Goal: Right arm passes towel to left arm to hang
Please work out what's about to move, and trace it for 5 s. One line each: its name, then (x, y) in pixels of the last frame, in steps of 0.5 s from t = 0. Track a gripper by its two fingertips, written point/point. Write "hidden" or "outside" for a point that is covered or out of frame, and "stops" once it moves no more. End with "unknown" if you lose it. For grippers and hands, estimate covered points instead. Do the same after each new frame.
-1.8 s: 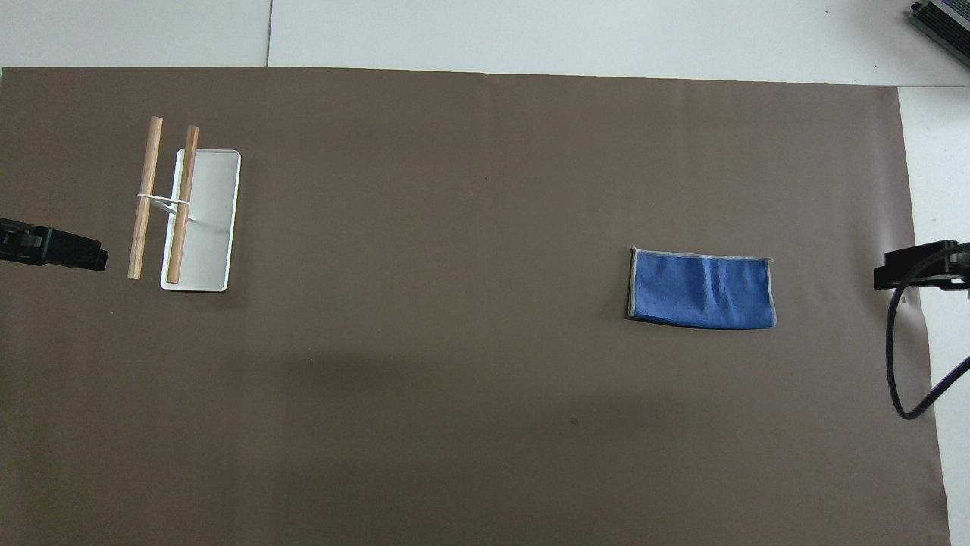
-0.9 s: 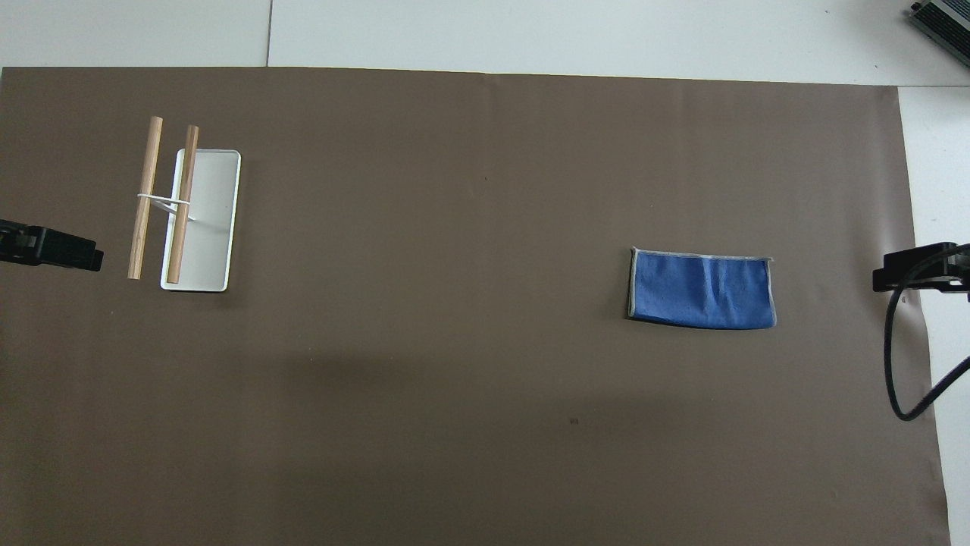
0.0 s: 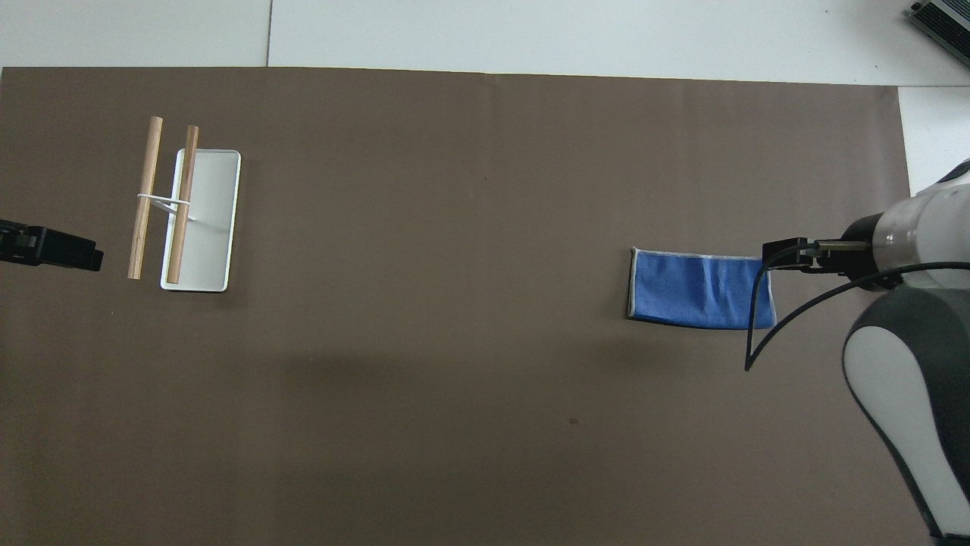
blue towel: (702, 290) (702, 290) (702, 290) (702, 290) (702, 290) (702, 290) (696, 288) (682, 275) (598, 244) (489, 222) (415, 207)
robot's left gripper: (90, 259)/(5, 248) (90, 259)/(5, 248) (90, 259)/(5, 248) (90, 259)/(5, 248) (90, 259)/(5, 248) (90, 259)/(5, 248) (90, 259)/(5, 248) (90, 259)/(5, 248) (90, 259)/(6, 248) (106, 257)/(22, 245) (251, 234)/(186, 257)
robot's right gripper: (833, 267)/(763, 262) (756, 275)/(699, 272) (732, 273)/(679, 271) (715, 274)/(664, 274) (732, 275)/(681, 274) (725, 278)/(676, 277) (709, 277)/(690, 277) (692, 263)/(689, 263) (639, 227)/(636, 227) (514, 211)/(512, 210) (431, 193)/(430, 191)

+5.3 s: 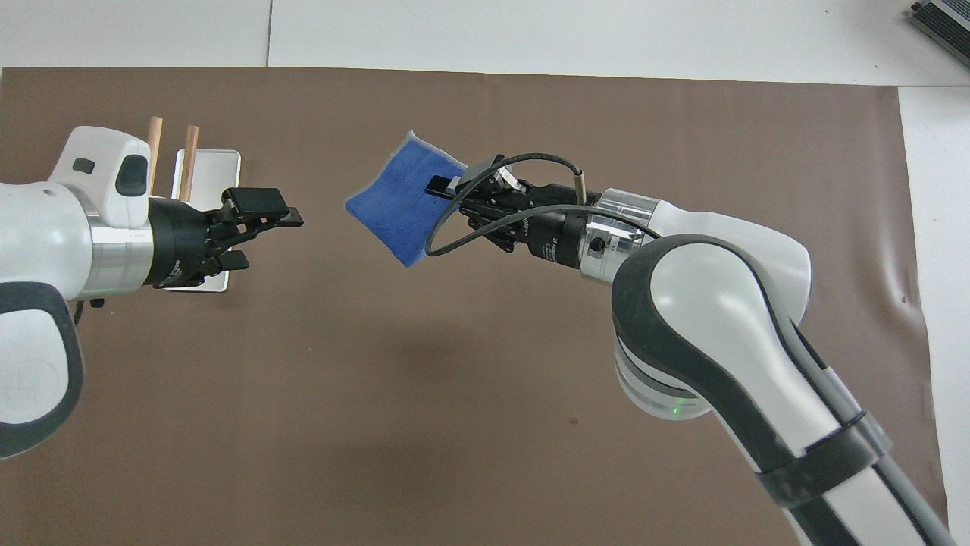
blue towel: (406, 199) (402, 205) (405, 202) (399, 207) (385, 211) (339, 212) (279, 203) (196, 201) (162, 214) (164, 218) (176, 218)
robot's left gripper: (294, 216)/(244, 256) (372, 192)/(347, 255) (385, 176)/(374, 235) (376, 189)/(376, 191) (364, 184)/(364, 185) (325, 169)/(325, 171) (256, 161)/(256, 162) (137, 162)/(138, 163) (84, 187)/(85, 189) (69, 193)/(90, 219) (17, 154)/(61, 211)
robot's right gripper: (433, 189)/(432, 187) (423, 196)/(422, 193) (423, 194)/(421, 192) (419, 197)/(418, 195) (433, 204)/(422, 185) (532, 199)/(489, 173) (652, 206)/(597, 199) (729, 221)/(664, 219) (840, 224)/(764, 218) (938, 259)/(856, 249) (943, 261)/(859, 253)

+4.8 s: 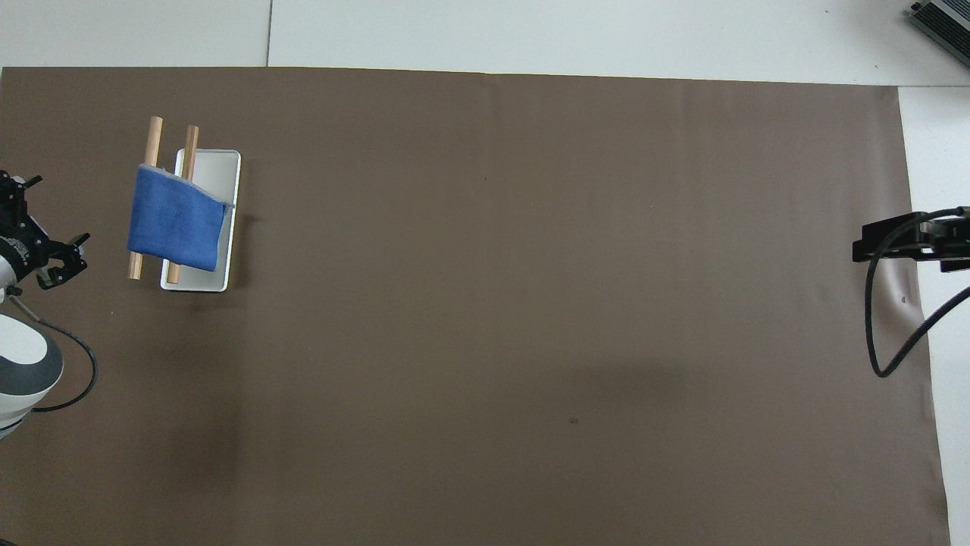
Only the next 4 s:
robot's left gripper: (27, 176)/(73, 229) (77, 123)/(93, 184) (195, 109)/(160, 145) (186, 89)/(119, 92) (121, 146)/(34, 132) (100, 225)/(13, 213) (112, 260)/(28, 248) (101, 260)/(17, 250) (100, 260)/(14, 250)
robot's right gripper: (942, 262)/(860, 253) (935, 260)/(851, 253) (921, 264)/(839, 257) (920, 267)/(838, 260) stops

